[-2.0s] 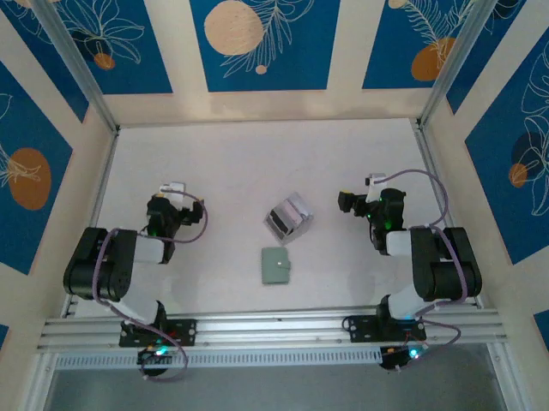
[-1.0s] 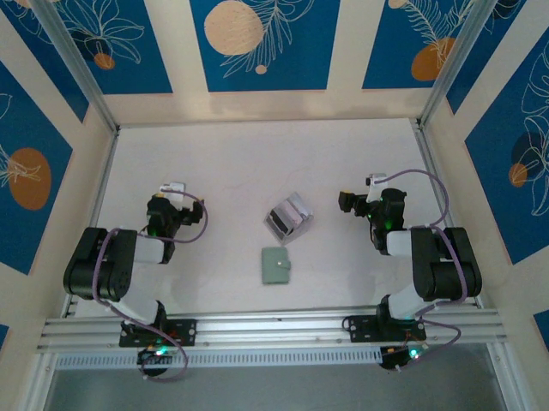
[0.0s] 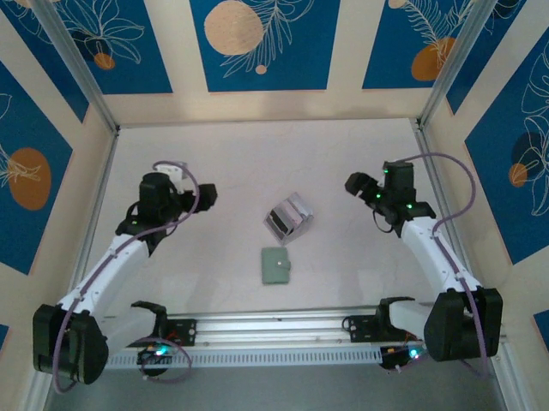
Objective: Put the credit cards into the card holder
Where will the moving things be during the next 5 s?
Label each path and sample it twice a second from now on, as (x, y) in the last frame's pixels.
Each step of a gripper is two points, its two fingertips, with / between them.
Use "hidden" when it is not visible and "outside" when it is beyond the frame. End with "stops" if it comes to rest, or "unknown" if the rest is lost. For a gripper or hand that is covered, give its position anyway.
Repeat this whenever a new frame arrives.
clear plastic stand with cards: (289, 218) (289, 218) (289, 210) (288, 202) (289, 196) stops
robot's left gripper: (185, 189)/(212, 187) (246, 240)/(256, 240) (248, 245)/(257, 245) (248, 247)/(257, 247) (253, 254)/(262, 254) (261, 262)/(268, 263) (262, 263)/(267, 263) (261, 263)/(266, 263) (261, 262)/(266, 262) stops
robot's right gripper: (352, 182)/(373, 195) (302, 239)/(309, 239) (279, 244)/(287, 244) (286, 233)/(292, 234) (286, 220)/(293, 221) (280, 249)/(287, 249) (274, 265)/(282, 263) (273, 267)/(283, 265) (278, 267)/(281, 266) (281, 263)/(282, 262) (302, 254)/(303, 254)

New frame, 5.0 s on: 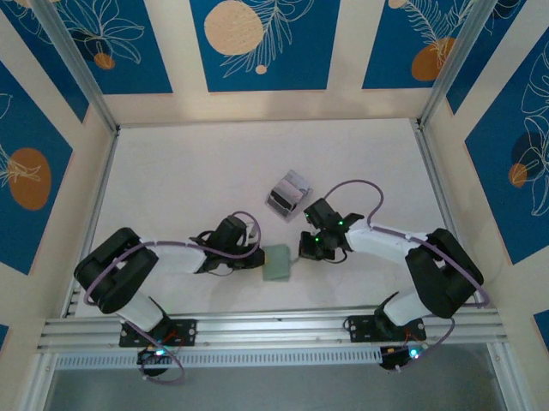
green card holder wallet: (276, 263) (284, 255) (285, 255) (285, 255) (285, 255) (285, 255) (285, 255) (285, 255) (285, 255) (287, 255) (294, 254)
robot's left gripper: (265, 260)/(265, 260) (273, 252)/(273, 252) (273, 252)/(273, 252) (274, 252)/(274, 252) (274, 252)/(274, 252) (274, 252)/(274, 252) (274, 252)/(274, 252) (274, 252)/(274, 252) (274, 252)/(274, 252) (274, 252)/(274, 252) (269, 257)/(274, 255)
robot's right gripper: (303, 254)/(304, 254) (311, 251)/(321, 254) (288, 227)/(295, 228) (288, 250)/(295, 252) (291, 250)/(300, 252) (289, 247)/(298, 249) (287, 243)/(299, 243) (285, 242)/(297, 242) (283, 239)/(290, 239) (280, 248)/(285, 248) (293, 242)/(295, 242)

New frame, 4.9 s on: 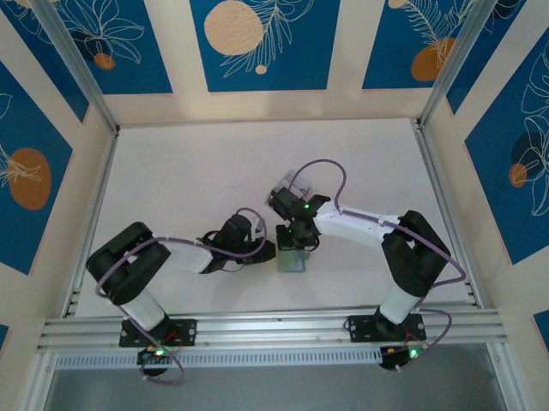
green card holder wallet: (291, 255) (305, 247) (300, 251) (294, 255) (281, 258) (287, 259) (294, 256) stops
robot's left gripper: (275, 253)/(277, 252) (247, 254)/(255, 252) (231, 265)/(241, 261) (226, 267)/(236, 262) (239, 255)/(245, 252) (263, 249)/(264, 249) (269, 253)/(269, 252) stops
robot's right gripper: (288, 246)/(290, 246) (294, 239)/(297, 238) (281, 252)/(293, 247) (266, 263)/(280, 257) (264, 263)/(280, 261) (274, 259)/(285, 259) (284, 253)/(295, 254) (293, 248)/(305, 251) (288, 247)/(311, 244) (281, 264)/(307, 255) (282, 262)/(307, 253)

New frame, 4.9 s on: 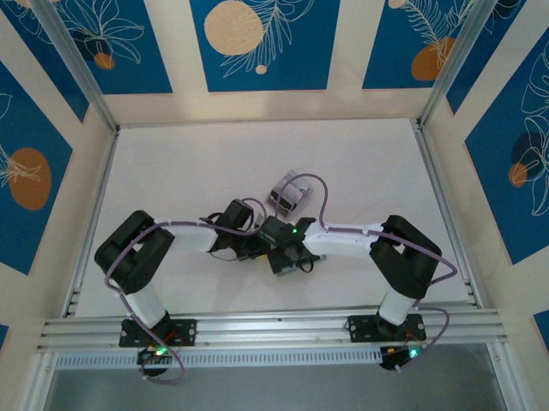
robot's right gripper: (281, 263)/(306, 254) (297, 252)/(320, 246) (310, 244)/(333, 242) (275, 251)/(287, 248) (276, 264)/(295, 257) (286, 259)/(295, 256) (301, 249)/(314, 248) (306, 243)/(318, 241) (298, 239)/(312, 236) (296, 240)/(309, 237) (298, 241)/(307, 238)

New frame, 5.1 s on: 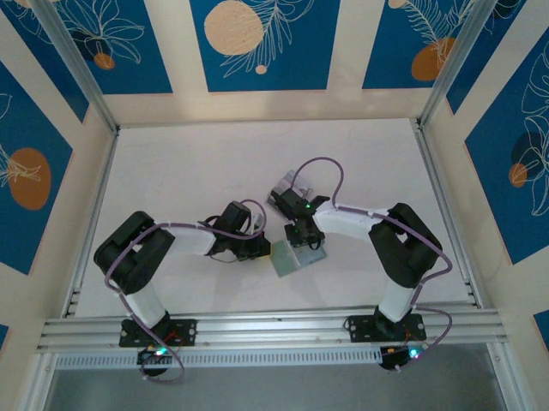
clear plastic stand with cards: (289, 195) (289, 195) (289, 195) (289, 195) (289, 195) (289, 195) (289, 195) (288, 195) (284, 200) (277, 206) (277, 206)
robot's left gripper: (272, 254)/(272, 254) (272, 254)/(272, 254) (274, 255)/(274, 255) (274, 254)/(274, 254) (270, 255)/(270, 255) (259, 253)/(259, 253) (240, 243)/(242, 243) (244, 234)/(247, 232) (249, 230)/(252, 228) (256, 217)/(259, 215) (258, 214)/(261, 212)
robot's right gripper: (299, 240)/(305, 238) (292, 241)/(293, 240) (276, 251)/(286, 249) (269, 253)/(285, 253) (289, 256)/(291, 256) (281, 262)/(284, 262) (289, 205)/(301, 207) (298, 176)/(315, 179) (288, 191)/(303, 195) (280, 203)/(297, 206) (282, 195)/(299, 199)

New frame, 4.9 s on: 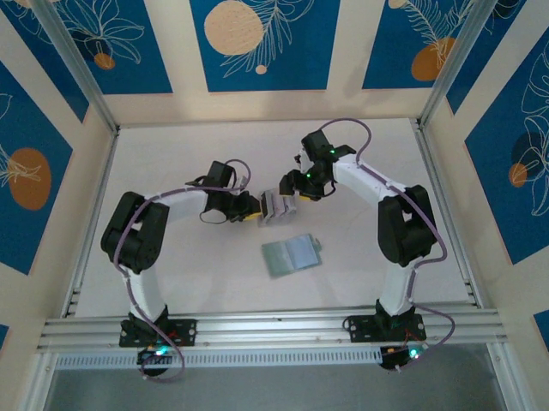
robot's left gripper: (258, 214)/(261, 212) (259, 213)/(262, 212) (259, 214)/(262, 212) (259, 214)/(261, 212) (259, 214)/(261, 212) (258, 214)/(261, 213) (258, 214)/(261, 213) (258, 214)/(261, 213) (258, 214)/(260, 213) (255, 212)/(258, 210) (260, 196)/(263, 195)
robot's right gripper: (283, 194)/(299, 197) (280, 196)/(294, 199) (277, 197)/(290, 199) (277, 198)/(289, 200) (278, 194)/(287, 196) (282, 194)/(286, 195) (286, 193)/(289, 194) (295, 196)/(296, 197) (296, 196)/(300, 197) (293, 193)/(302, 196) (291, 195)/(297, 197)

